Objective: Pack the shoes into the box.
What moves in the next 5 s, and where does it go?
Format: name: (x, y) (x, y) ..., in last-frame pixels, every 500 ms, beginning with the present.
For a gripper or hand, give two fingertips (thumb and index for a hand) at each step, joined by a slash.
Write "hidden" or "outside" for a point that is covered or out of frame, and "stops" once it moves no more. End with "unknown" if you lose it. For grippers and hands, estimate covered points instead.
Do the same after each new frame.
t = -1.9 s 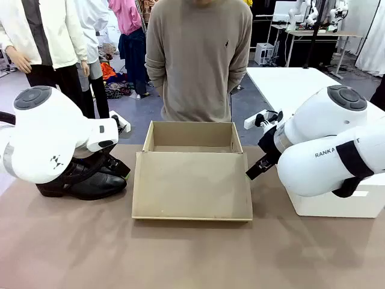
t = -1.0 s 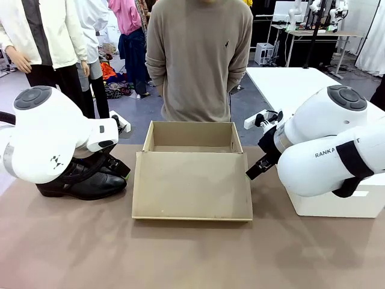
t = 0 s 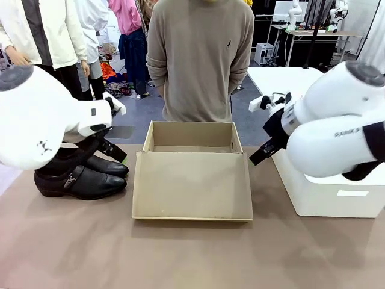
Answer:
white tissue paper: (330, 161) (330, 161) (330, 161) (330, 161) (330, 161) (330, 161) (330, 161) (332, 147) (311, 96) (275, 87) (238, 90)
hand on the left: outside outside outside outside outside outside outside (174, 125)/(170, 134) (235, 85)/(242, 100) (225, 72)/(233, 87) (195, 68)/(200, 80)
hand on the right: outside outside outside outside outside (307, 119)/(320, 123) (316, 163)/(322, 169) (335, 135)/(344, 139) (318, 46)/(324, 53) (287, 47)/(290, 54) (255, 72)/(255, 79)
robot's left gripper: (123, 161)/(103, 148) (114, 144)/(97, 129) (96, 132)/(82, 117) (93, 131)/(80, 114) stops
robot's right gripper: (271, 149)/(251, 162) (279, 129)/(265, 144) (300, 119)/(290, 133) (304, 124)/(295, 136) stops

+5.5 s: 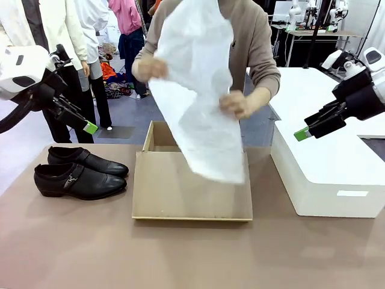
white tissue paper: (200, 93) (198, 112) (195, 130) (193, 148) (193, 150) (193, 149) (193, 146) (192, 144) (191, 157) stops
hand on the left: (164, 64)/(167, 73) (168, 97)/(166, 110) (172, 131)/(164, 146) (176, 164)/(163, 182) (183, 147)/(174, 162) (191, 140)/(182, 153) (191, 133)/(181, 146) (176, 96)/(159, 104) (163, 121)/(153, 129) (162, 115)/(150, 127) (161, 122)/(154, 130)
hand on the right: (223, 98)/(220, 105) (218, 118)/(218, 129) (212, 137)/(216, 153) (206, 157)/(215, 176) (211, 129)/(222, 140) (215, 117)/(225, 123) (215, 113)/(221, 120) (200, 101)/(203, 105) (213, 121)/(219, 127) (219, 120)/(232, 123) (231, 125)/(234, 130)
robot's left gripper: (94, 131)/(80, 114) (94, 131)/(80, 114) (94, 131)/(80, 114) (94, 131)/(80, 114) (94, 131)/(80, 114) (94, 131)/(80, 114) (94, 131)/(80, 114) (91, 130)/(79, 112) (75, 125)/(71, 105) (62, 124)/(65, 104) (61, 127)/(66, 107)

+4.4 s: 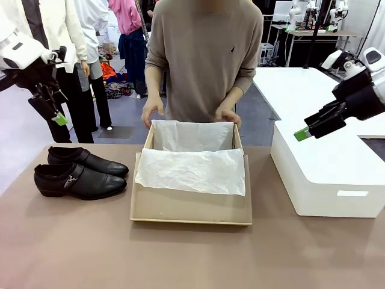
hand on the left: (162, 114)/(149, 127) (158, 118)/(151, 125) (173, 136)/(166, 151) (184, 145)/(176, 166) (174, 93)/(168, 106) (164, 92)/(162, 102) (169, 117)/(167, 124) outside outside outside outside
hand on the right: (216, 119)/(231, 123) (233, 121)/(238, 125) (219, 141)/(220, 150) (207, 154)/(207, 168) (218, 117)/(227, 127) (233, 97)/(236, 105) (240, 127)/(241, 132) outside outside outside outside
robot's left gripper: (64, 124)/(65, 103) (60, 127)/(65, 108) (61, 125)/(66, 105) (62, 127)/(67, 107) (61, 129)/(69, 110) (62, 136)/(70, 117) (63, 138)/(71, 120) (63, 138)/(72, 120) (61, 140)/(70, 124) (63, 147)/(71, 131) (64, 149)/(72, 134)

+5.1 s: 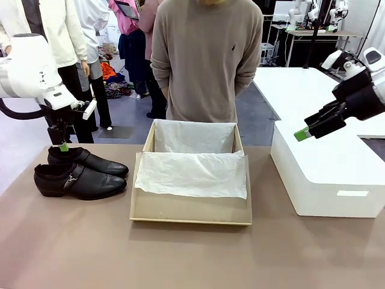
black leather shoe: (86, 163) (86, 163) (86, 163) (86, 163) (86, 163) (86, 164) (83, 159) (75, 138) (74, 115) (94, 109) (95, 111)
robot's left gripper: (65, 150)/(73, 135) (67, 154)/(74, 139) (67, 159)/(75, 144) (69, 163)/(77, 149) (72, 162)/(76, 155) (73, 159)/(74, 158) (72, 157)/(72, 156) (62, 130)/(62, 129) (61, 108)/(61, 107) (80, 101)/(80, 100) (80, 103)/(80, 103)

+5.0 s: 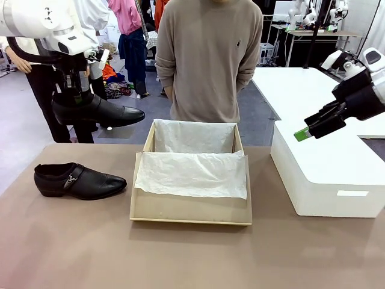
black leather shoe: (95, 111) (113, 112) (131, 113) (143, 115) (156, 116) (159, 117) (161, 119) (175, 120) (190, 125) (192, 132) (191, 135)
robot's left gripper: (80, 103)/(80, 103) (91, 105)/(91, 104) (117, 106)/(117, 106) (134, 107)/(134, 106) (141, 109)/(141, 108) (141, 109)/(141, 109) (142, 111)/(142, 110) (163, 112)/(163, 112) (175, 118)/(175, 117) (177, 125)/(177, 124) (176, 129)/(176, 128)

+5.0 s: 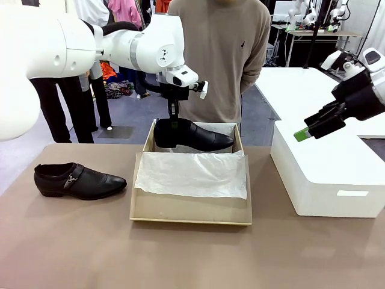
black leather shoe: (191, 135) (191, 141) (192, 146) (190, 149) (189, 150) (189, 150) (189, 150) (189, 150) (190, 148) (192, 141) (192, 141)
hand on the left: outside outside outside outside outside (163, 121)/(158, 128) (179, 119)/(175, 123) (181, 129)/(177, 133) (175, 136)/(172, 144) (179, 125)/(176, 131) (178, 126)/(177, 135)
hand on the right: outside outside outside outside outside (239, 132)/(241, 137) (220, 109)/(223, 116) (198, 120)/(198, 127) (194, 142)/(189, 151) (195, 136)/(191, 147) (196, 134)/(192, 146)
robot's left gripper: (176, 129)/(176, 128) (178, 136)/(178, 136) (178, 139)/(178, 139) (178, 140)/(178, 135) (172, 132)/(172, 120) (146, 122)/(147, 109) (148, 123)/(150, 110) (148, 123)/(150, 110) (129, 114)/(131, 99) (88, 121)/(90, 104) (71, 131)/(82, 115)

